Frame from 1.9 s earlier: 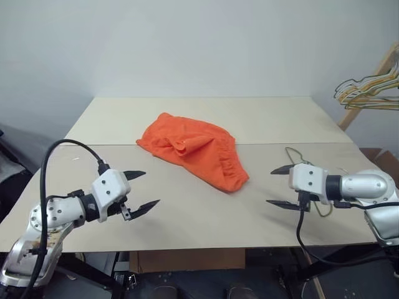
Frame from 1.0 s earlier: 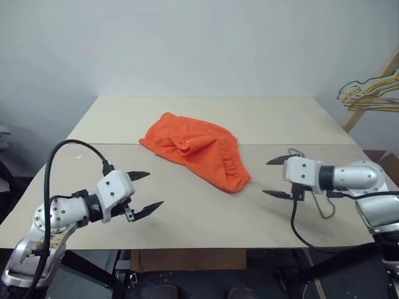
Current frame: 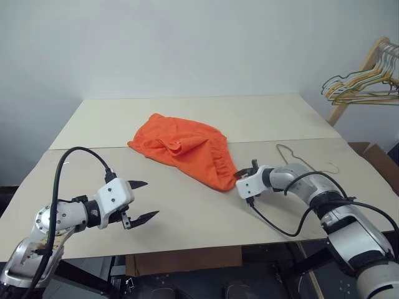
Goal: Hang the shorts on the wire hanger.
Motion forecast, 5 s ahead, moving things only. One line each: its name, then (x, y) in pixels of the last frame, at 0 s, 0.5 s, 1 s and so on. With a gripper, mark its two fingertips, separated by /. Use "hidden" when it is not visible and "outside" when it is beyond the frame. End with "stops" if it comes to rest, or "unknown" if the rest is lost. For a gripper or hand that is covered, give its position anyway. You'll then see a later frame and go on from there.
orange shorts: (186, 149) (188, 150) (193, 164) (190, 166) (185, 166) (180, 165) (180, 175) (181, 186) (181, 194) (181, 194) (178, 195)
green wire hanger: (305, 176) (305, 176) (299, 176) (291, 174) (286, 172) (282, 170) (290, 172) (299, 175) stops
left gripper: (148, 183)/(160, 211) (152, 148)/(166, 173) (176, 140)/(178, 166) (194, 148)/(193, 170) (185, 152)/(184, 163) (161, 162)/(161, 164) (152, 191)/(151, 193) (142, 221)/(140, 222) (137, 235)/(129, 270) (148, 192)/(149, 231) (166, 183)/(170, 222)
right gripper: (233, 175)/(238, 185) (234, 180)/(236, 183) (240, 199)/(241, 203) (236, 198)/(238, 201) (236, 197)/(237, 200) (237, 194)/(238, 197) (241, 201)/(243, 204) (245, 207)/(248, 210) (251, 196)/(258, 221) (271, 179)/(277, 182) (277, 183)/(281, 187)

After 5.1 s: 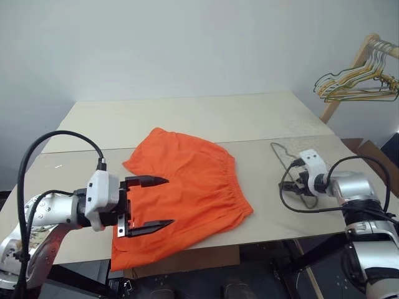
green wire hanger: (300, 175) (299, 175) (294, 171) (255, 137) (213, 108) (209, 114) (206, 119) (194, 110) (186, 106) (178, 103) (186, 98)
left gripper: (170, 181)/(175, 221) (175, 180)/(181, 219) (173, 160)/(185, 196) (179, 131)/(195, 147) (190, 116)/(205, 117) (199, 115)/(202, 116) (198, 120)/(201, 121) (181, 113)/(183, 114) (167, 110)/(170, 112) (154, 108)/(156, 110) (164, 132)/(169, 140)
right gripper: (279, 184)/(282, 188) (284, 183)/(285, 185) (286, 181)/(287, 183) (255, 162)/(256, 165) (224, 148)/(224, 151) (221, 150)/(221, 153) (224, 148)/(219, 160) (224, 150)/(217, 163) (220, 157)/(217, 167) (215, 164)/(216, 171) (219, 162)/(220, 164)

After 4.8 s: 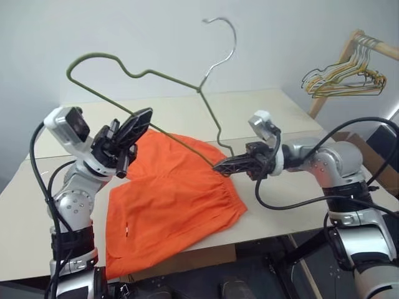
orange shorts: (170, 197) (172, 197) (173, 197) (174, 197) (175, 197) (172, 197) (176, 195) (181, 190) (177, 189) (171, 194) (169, 196)
green wire hanger: (172, 103) (206, 89) (271, 171) (269, 180) (267, 189) (254, 183) (246, 172) (243, 152) (228, 143) (204, 148) (198, 153)
left gripper: (150, 108)/(153, 110) (185, 168)/(193, 185) (186, 187)/(191, 217) (186, 191)/(191, 222) (186, 196)/(191, 227) (187, 196)/(191, 227) (187, 196)/(192, 226) (186, 190)/(192, 221) (153, 91)/(163, 125) (180, 115)/(175, 143) (177, 133)/(175, 146)
right gripper: (213, 167)/(213, 169) (229, 156)/(229, 158) (289, 213)/(290, 215) (292, 221)/(293, 223) (295, 230)/(295, 232) (278, 220)/(279, 221) (263, 204)/(264, 206) (261, 190)/(262, 192) (253, 181)/(254, 183) (236, 174)/(236, 176) (232, 178)/(233, 180)

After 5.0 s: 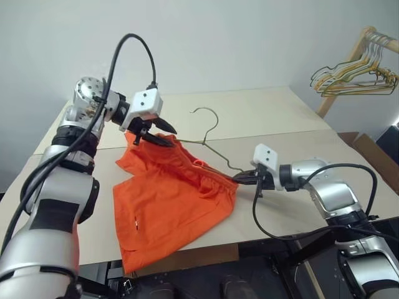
orange shorts: (169, 196) (168, 197) (166, 196) (164, 197) (162, 197) (168, 198) (175, 199) (186, 199) (197, 197) (203, 191) (211, 185)
green wire hanger: (198, 153) (197, 154) (191, 148) (187, 145) (185, 146) (184, 149) (182, 153) (187, 157) (194, 158) (198, 151) (204, 141)
left gripper: (177, 133)/(175, 146) (174, 143)/(173, 148) (168, 137)/(168, 143) (164, 135)/(163, 142) (163, 136)/(162, 142) (161, 138)/(160, 144) (159, 141)/(159, 147) (162, 144)/(161, 150) (168, 146)/(166, 151) (173, 138)/(171, 143) (177, 130)/(176, 136)
right gripper: (232, 178)/(233, 180) (231, 178)/(232, 179) (244, 163)/(238, 181) (236, 177)/(228, 193) (222, 186)/(221, 191) (227, 186)/(228, 189) (237, 185)/(237, 187) (248, 182)/(248, 184) (256, 175)/(257, 177) (246, 156)/(247, 159) (243, 139)/(241, 149)

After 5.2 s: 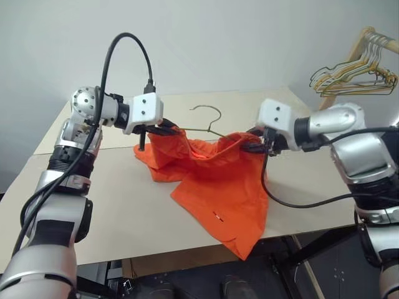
orange shorts: (214, 183) (216, 186) (217, 186) (230, 182) (261, 172) (306, 165) (346, 162) (375, 173) stops
green wire hanger: (207, 137) (207, 143) (208, 143) (227, 133) (277, 115) (362, 115) hidden hidden hidden hidden hidden
left gripper: (179, 128)/(178, 134) (179, 133)/(179, 139) (180, 133)/(180, 140) (167, 114)/(173, 140) (165, 81)/(178, 112) (181, 90)/(196, 121) (194, 95)/(213, 125) (199, 104)/(216, 134) (196, 109)/(214, 140) (201, 111)/(215, 144) (202, 110)/(216, 145)
right gripper: (245, 132)/(240, 147) (240, 141)/(234, 157) (239, 152)/(235, 158) (254, 149)/(252, 152) (292, 140)/(291, 143) (349, 141)/(349, 144) outside outside outside outside outside

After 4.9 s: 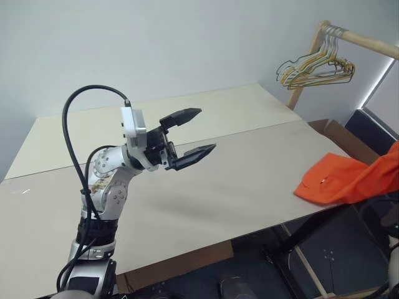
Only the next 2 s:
orange shorts: (375, 174) (374, 176) (382, 192) (391, 208) (396, 216)
left gripper: (202, 110)/(216, 145) (202, 110)/(217, 145) (181, 130)/(198, 159) (161, 151)/(180, 174) (151, 163)/(171, 183)

